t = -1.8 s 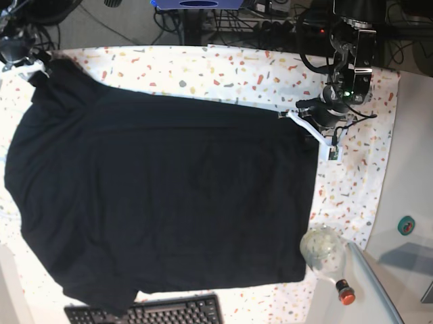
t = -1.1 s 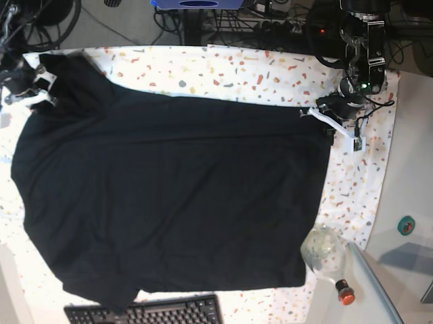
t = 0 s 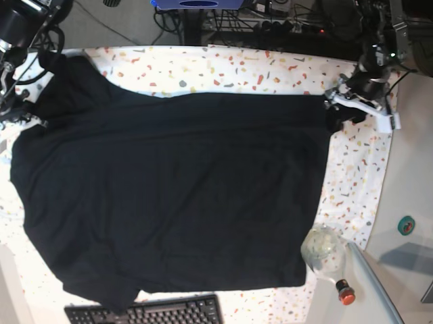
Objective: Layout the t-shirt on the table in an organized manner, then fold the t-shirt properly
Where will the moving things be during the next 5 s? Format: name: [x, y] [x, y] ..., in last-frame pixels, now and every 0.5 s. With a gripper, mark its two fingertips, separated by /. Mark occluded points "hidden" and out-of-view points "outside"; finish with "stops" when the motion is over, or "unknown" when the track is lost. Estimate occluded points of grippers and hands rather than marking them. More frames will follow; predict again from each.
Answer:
black t-shirt: [164, 185] [165, 184] [163, 182] [160, 181] [160, 181] [160, 181] [160, 181] [160, 181] [160, 181] [159, 177] [158, 171]
robot's left gripper: [351, 121]/[331, 129] [360, 106]/[341, 113] [352, 93]/[334, 98] [338, 86]/[319, 90] [320, 85]/[302, 89] [305, 90]/[287, 95] [294, 86]/[294, 86] [296, 86]/[296, 86] [296, 86]/[296, 86] [300, 86]/[300, 86] [311, 88]/[311, 88]
robot's right gripper: [28, 128]/[28, 128] [28, 133]/[28, 133] [32, 140]/[32, 140] [25, 148]/[25, 147] [26, 142]/[26, 142] [12, 130]/[12, 130] [22, 108]/[12, 101] [30, 110]/[19, 103] [29, 111]/[29, 111] [22, 95]/[22, 95] [25, 84]/[25, 84]

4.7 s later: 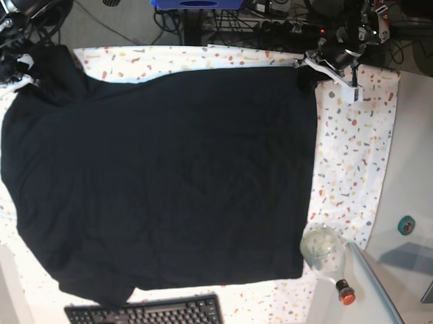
black t-shirt: [158, 175] [158, 168] [156, 173] [158, 174] [158, 175] [156, 176] [154, 178] [156, 190] [159, 198] [160, 201] [161, 203]
robot's left gripper: [303, 86]/[302, 86] [312, 86]/[311, 86] [317, 117]/[317, 117] [307, 131]/[306, 131] [308, 101]/[307, 101] [308, 98]/[308, 98] [311, 125]/[310, 125] [307, 130]/[306, 130] [322, 143]/[322, 143] [319, 153]/[319, 153] [318, 163]/[317, 164]
robot's right gripper: [23, 94]/[22, 93] [18, 86]/[18, 86] [26, 113]/[25, 112] [14, 134]/[14, 134] [19, 98]/[18, 98] [11, 102]/[10, 102] [14, 120]/[14, 120] [29, 154]/[28, 154] [25, 169]/[25, 169] [37, 191]/[37, 190] [36, 196]/[36, 196]

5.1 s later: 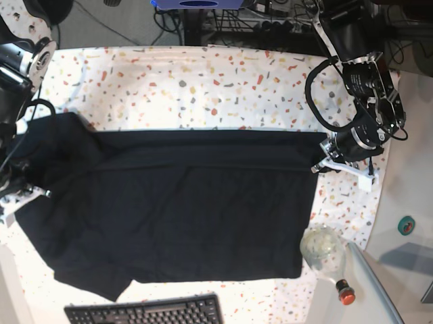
robot's left gripper: [318, 166]/[318, 167] [314, 170]/[313, 170] [314, 167]/[313, 168] [319, 168]/[311, 174] [364, 162]/[340, 176] [372, 110]/[372, 110] [370, 110]/[370, 110] [369, 109]/[369, 109] [364, 104]/[364, 104] [351, 93]/[351, 93] [357, 93]/[343, 96]
robot's right gripper: [36, 196]/[36, 196] [36, 197]/[36, 197] [41, 196]/[41, 196] [43, 199]/[36, 195] [28, 159]/[15, 151] [40, 134]/[32, 123] [41, 137]/[35, 125] [40, 129]/[40, 128] [50, 196]/[50, 196] [59, 238]/[58, 237] [41, 238]/[24, 221]

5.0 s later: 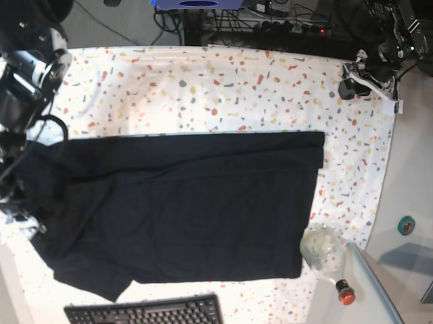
black t-shirt: [163, 208] [163, 208] [163, 208] [163, 208] [163, 208] [163, 208] [163, 208] [163, 207] [167, 205] [173, 201] [177, 199]
robot's left gripper: [357, 93]/[343, 96] [333, 126]/[314, 136] [329, 140]/[329, 141] [317, 155]/[316, 155] [304, 178]/[304, 178] [338, 135]/[338, 135] [337, 136]/[323, 152] [315, 141]/[307, 148] [318, 137]/[317, 138] [322, 137]/[321, 138] [334, 136]/[332, 137]
robot's right gripper: [41, 238]/[24, 221] [32, 180]/[19, 163] [33, 175]/[20, 159] [34, 175]/[20, 158] [35, 171]/[21, 154] [46, 147]/[32, 131] [46, 148]/[33, 131] [25, 127]/[20, 107] [15, 149]/[12, 127] [21, 148]/[20, 129] [39, 136]/[37, 118]

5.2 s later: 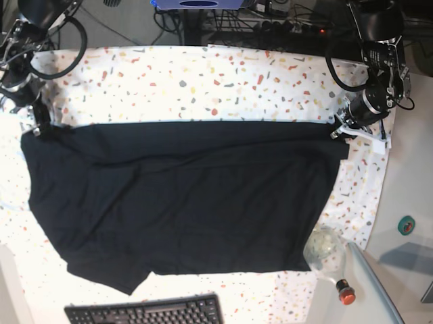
black t-shirt: [178, 198] [183, 196] [177, 212] [159, 253] [139, 288] [141, 234] [150, 173] [162, 157] [161, 149] [160, 145] [160, 145]
robot's left gripper: [335, 137]/[333, 138] [342, 136]/[340, 137] [340, 137]/[339, 138] [321, 271]/[319, 272] outside [287, 163]/[285, 163] [319, 121]/[318, 122] [324, 104]/[323, 105] [333, 100]/[332, 101] [365, 99]/[344, 114] [299, 124]/[299, 124]
robot's right gripper: [40, 138]/[37, 120] [35, 145]/[34, 127] [29, 143]/[29, 142] outside outside outside outside [2, 95]/[1, 94] [7, 83]/[6, 82] outside [5, 194]/outside

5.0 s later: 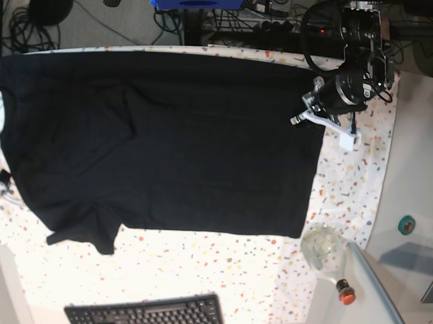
black t-shirt: [160, 145] [160, 145] [162, 144] [164, 144] [168, 142] [167, 141] [166, 142] [168, 143] stops
robot's left gripper: [299, 124]/[299, 124] [315, 100]/[315, 100] [321, 99]/[321, 99] [331, 98]/[331, 98] [343, 102]/[343, 102] [347, 109]/[347, 109] [348, 111]/[347, 111] [348, 112]/[348, 112] [351, 113]/[351, 113] [371, 111]/[371, 111] [372, 107]/[372, 107]
robot's right gripper: [5, 194]/outside [30, 194]/[15, 185] [23, 191]/[8, 181] [19, 186]/[5, 177] [28, 187]/[14, 177] [30, 186]/[16, 177] [27, 183]/[26, 183] [37, 167]/[37, 167] [43, 158]/[36, 152] [44, 182]/[34, 170] [50, 179]/[38, 169]

